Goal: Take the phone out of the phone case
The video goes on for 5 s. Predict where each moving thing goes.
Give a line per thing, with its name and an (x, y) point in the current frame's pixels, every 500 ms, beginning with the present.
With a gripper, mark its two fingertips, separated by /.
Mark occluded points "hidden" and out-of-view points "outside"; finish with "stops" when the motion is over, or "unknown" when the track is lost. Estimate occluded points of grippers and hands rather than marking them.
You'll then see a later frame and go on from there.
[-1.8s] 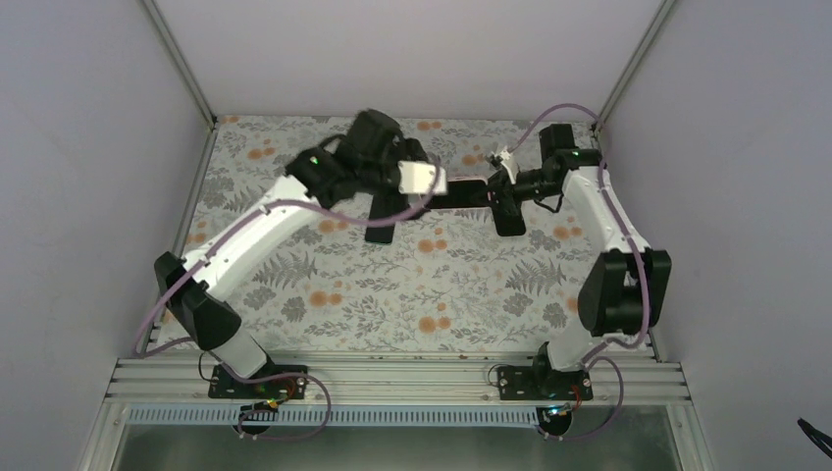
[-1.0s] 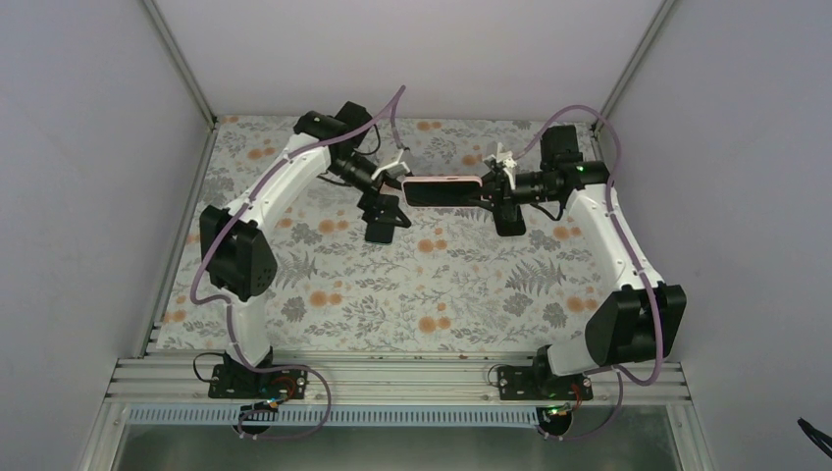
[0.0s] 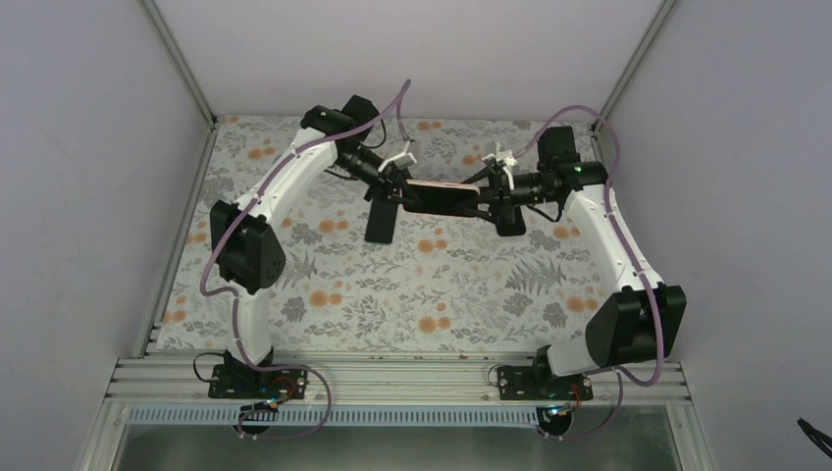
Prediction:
black smartphone: (441, 198) (426, 211) (420, 226) (422, 225) (423, 224) (425, 222) (432, 252) (421, 243) (420, 230) stops
pink phone case: (441, 198) (426, 211) (420, 226) (422, 225) (423, 224) (425, 222) (432, 252) (421, 243) (420, 230) stops
robot's left gripper: (422, 200)/(421, 203) (409, 209)/(408, 212) (401, 221)/(400, 225) (403, 220)/(402, 224) (403, 219)/(403, 223) (406, 223)/(406, 227) (412, 251)/(412, 255) (405, 245)/(404, 249) (400, 226)/(400, 230) stops
robot's right gripper: (458, 207)/(460, 188) (465, 217)/(472, 181) (462, 230)/(466, 200) (460, 239)/(463, 210) (459, 234)/(463, 205) (460, 229)/(465, 203) (456, 213)/(461, 188) (459, 226)/(463, 201) (452, 243)/(456, 214) (455, 239)/(461, 210) (453, 235)/(459, 207)

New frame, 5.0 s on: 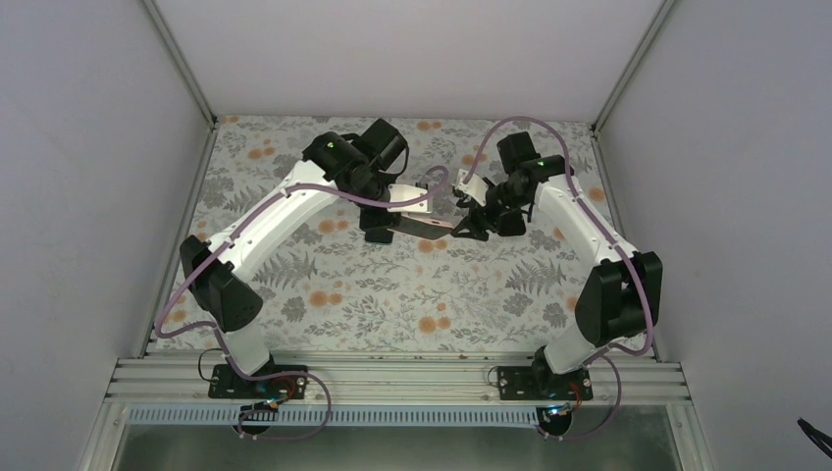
black smartphone: (420, 226) (419, 219) (419, 208) (417, 216) (410, 208) (412, 207) (417, 215) (389, 273) (356, 329) stops
pink phone case: (420, 226) (419, 219) (419, 208) (417, 216) (410, 208) (413, 204) (405, 187) (412, 195) (440, 203) (451, 215) (452, 220)
robot's left gripper: (400, 223)/(399, 227) (401, 219)/(401, 223) (403, 206)/(403, 211) (398, 211)/(398, 215) (387, 202)/(387, 206) (387, 174)/(390, 195) (408, 131)/(419, 178) (406, 109)/(426, 152) (362, 105)/(385, 143) (300, 110)/(328, 145) (264, 136)/(296, 166)
robot's right gripper: (452, 234)/(459, 206) (451, 220)/(461, 193) (441, 207)/(447, 177) (419, 217)/(412, 184) (406, 211)/(404, 199) (405, 205)/(405, 202) (412, 186)/(411, 183) (419, 206)/(418, 205) (451, 204)/(452, 203) (451, 229)/(465, 223) (461, 220)/(483, 192)

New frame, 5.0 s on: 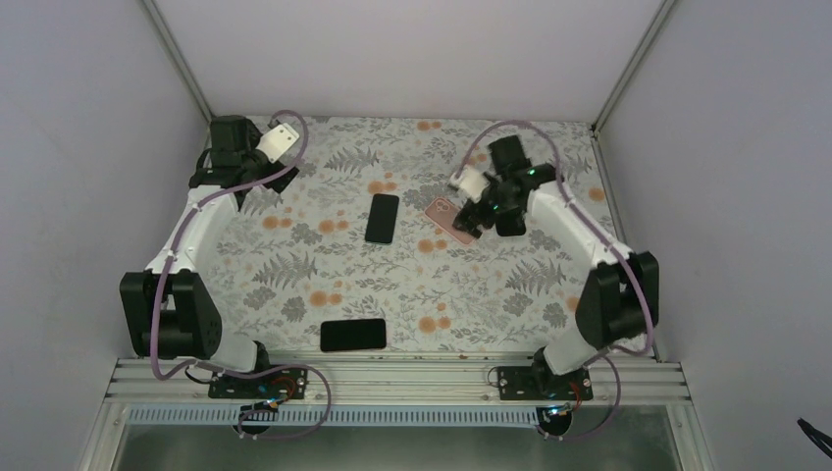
black smartphone: (352, 334) (352, 334) (352, 334) (353, 334) (354, 328) (358, 301) (366, 275) (370, 258) stops
robot's left gripper: (262, 136)/(294, 166) (255, 141)/(289, 167) (246, 142)/(283, 166) (247, 146)/(284, 170) (245, 145)/(282, 168) (244, 146)/(281, 170) (238, 143)/(277, 167) (232, 145)/(271, 169) (237, 171)/(273, 193) (247, 178)/(281, 200) (244, 180)/(278, 201)
robot's right gripper: (454, 228)/(472, 197) (387, 333)/(387, 331) (367, 375)/(366, 374) (354, 372)/(353, 371) (355, 347)/(355, 346) (346, 309)/(345, 308) (354, 269)/(354, 268) (388, 215)/(400, 173) (515, 171)/(552, 153) (536, 157)/(576, 152) (543, 156)/(584, 154)

